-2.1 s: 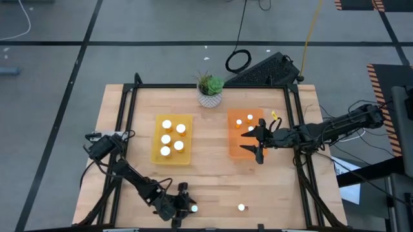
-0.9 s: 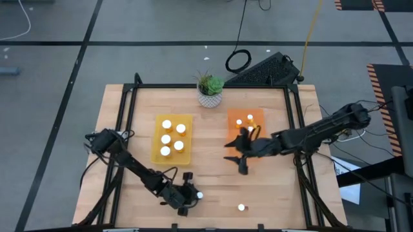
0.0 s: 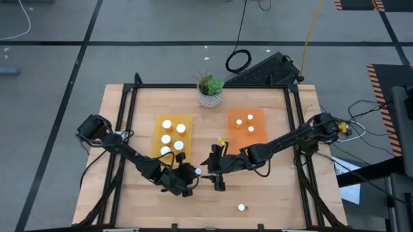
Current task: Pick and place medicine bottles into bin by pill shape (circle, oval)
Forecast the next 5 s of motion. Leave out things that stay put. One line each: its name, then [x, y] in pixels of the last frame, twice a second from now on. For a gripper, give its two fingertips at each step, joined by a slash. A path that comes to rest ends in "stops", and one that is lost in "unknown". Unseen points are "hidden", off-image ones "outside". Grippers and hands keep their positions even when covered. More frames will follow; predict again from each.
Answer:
small white-capped medicine bottle: [198, 172] [198, 172] [199, 171] [208, 165] [217, 160] [230, 148] [240, 137] stops
robot's right gripper: [201, 176]/[201, 164] [198, 175]/[198, 165] [197, 174]/[197, 165] [197, 173]/[197, 167] [207, 171]/[207, 165] [230, 145]/[231, 140] [238, 135]/[240, 130] [236, 137]/[238, 132] [235, 138]/[238, 130] [239, 150]/[240, 142] [241, 182]/[240, 171]

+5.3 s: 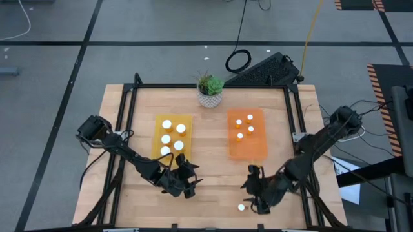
small white-capped medicine bottle: [241, 208] [241, 208] [241, 208] [241, 208] [241, 208] [241, 207] [241, 207] [240, 206] [242, 188] [247, 159] [252, 145]
robot's left gripper: [199, 167]/[203, 179] [205, 177]/[206, 190] stops
robot's right gripper: [243, 199]/[241, 188] [243, 212]/[241, 199] [242, 216]/[239, 203] [241, 214]/[239, 205] [241, 212]/[239, 205] [240, 210]/[239, 203] [240, 210]/[239, 204] [240, 209]/[239, 203] [241, 193]/[240, 187] [247, 157]/[248, 151] [252, 140]/[253, 135]

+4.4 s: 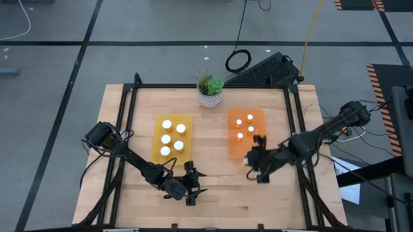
small white-capped medicine bottle: [247, 162] [251, 148] [253, 144] stops
robot's left gripper: [206, 176]/[207, 189] [206, 176]/[207, 189] [206, 176]/[207, 189] [207, 176]/[207, 190] [208, 174]/[209, 187] [203, 152]/[205, 163] [191, 146]/[192, 151] [179, 142]/[179, 145] [174, 136]/[175, 139] [174, 137]/[174, 139] [173, 142]/[173, 142]
robot's right gripper: [245, 165]/[244, 159] [253, 141]/[254, 136] [251, 143]/[253, 138] [250, 145]/[252, 139] [249, 144]/[251, 137] [249, 137]/[249, 133] [253, 136]/[253, 136] [251, 139]/[251, 139] [252, 139]/[252, 139] [253, 140]/[253, 140] [254, 143]/[254, 143]

